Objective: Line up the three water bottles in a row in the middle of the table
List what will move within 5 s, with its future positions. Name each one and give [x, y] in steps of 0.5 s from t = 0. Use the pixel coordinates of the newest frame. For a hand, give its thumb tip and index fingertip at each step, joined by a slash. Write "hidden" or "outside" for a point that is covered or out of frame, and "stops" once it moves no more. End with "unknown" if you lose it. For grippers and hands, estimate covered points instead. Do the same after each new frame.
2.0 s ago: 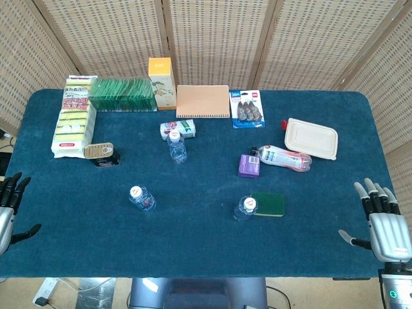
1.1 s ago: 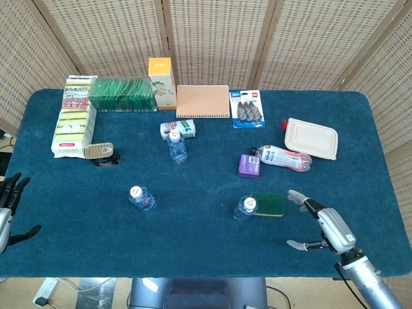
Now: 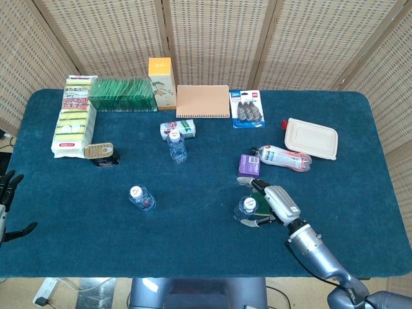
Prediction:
clear water bottle with white cap: [245, 208] [245, 210] [233, 213] [222, 202] [219, 198] [219, 201] stops
left robot hand: [37, 223]/[23, 175] [35, 223]/[21, 174] [35, 223]/[21, 174] [35, 223]/[21, 174] [34, 222]/[20, 174] [34, 222]/[19, 174] [34, 222]/[19, 174] [35, 223]/[20, 174] [37, 221]/[20, 172] [61, 211]/[48, 160] [93, 205]/[95, 153]
right robot hand: [241, 221]/[238, 181] [232, 219]/[227, 191] [223, 210]/[222, 200] [211, 202]/[209, 192] [207, 199]/[206, 191] [207, 204]/[204, 194] [210, 207]/[198, 175] [214, 208]/[201, 168] [258, 211]/[251, 166] [315, 236]/[321, 192] [323, 236]/[332, 194]

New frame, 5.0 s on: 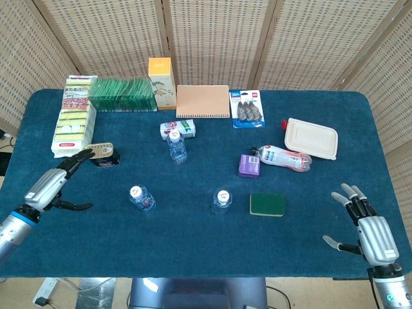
clear water bottle with white cap: [142, 198] [142, 198] [146, 194] [148, 192] [163, 196] [185, 201] [190, 200] stops
left robot hand: [93, 205]/[95, 153] [123, 216]/[128, 169] [138, 205]/[140, 172] [145, 199]/[149, 175] [160, 205]/[168, 182] [181, 210]/[191, 188] [186, 210]/[195, 186] [188, 211]/[197, 182] [188, 213]/[194, 176] [154, 211]/[157, 170] [138, 184]/[127, 136]

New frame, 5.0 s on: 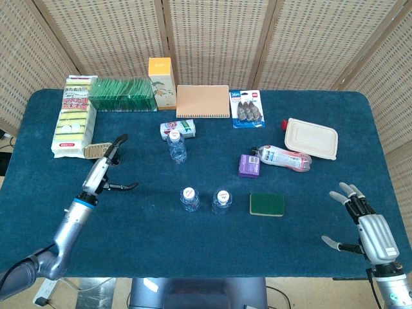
clear water bottle with white cap: [177, 147] [177, 147] [177, 147] [177, 147] [171, 152] [155, 169] [155, 191] [158, 198] stops
left robot hand: [138, 184]/[127, 136] [166, 167]/[156, 123] [180, 162]/[170, 124] [183, 152]/[179, 126] [174, 153]/[177, 139] [157, 172]/[162, 158] [157, 196]/[164, 182] [160, 203]/[168, 189] [162, 204]/[170, 189] [162, 207]/[168, 177] [156, 211]/[158, 168]
right robot hand: [322, 237]/[330, 192] [328, 231]/[339, 187] [332, 229]/[346, 183] [333, 229]/[349, 183] [331, 230]/[346, 184] [327, 233]/[340, 187] stops

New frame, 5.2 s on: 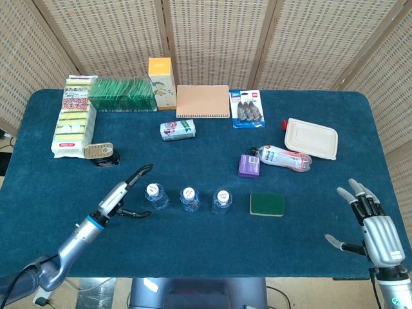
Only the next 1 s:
left robot hand: [151, 212]/[153, 167] [106, 207]/[103, 160] [53, 223]/[40, 178]
right robot hand: [325, 235]/[337, 188] [326, 236]/[337, 189] [342, 232]/[355, 188]

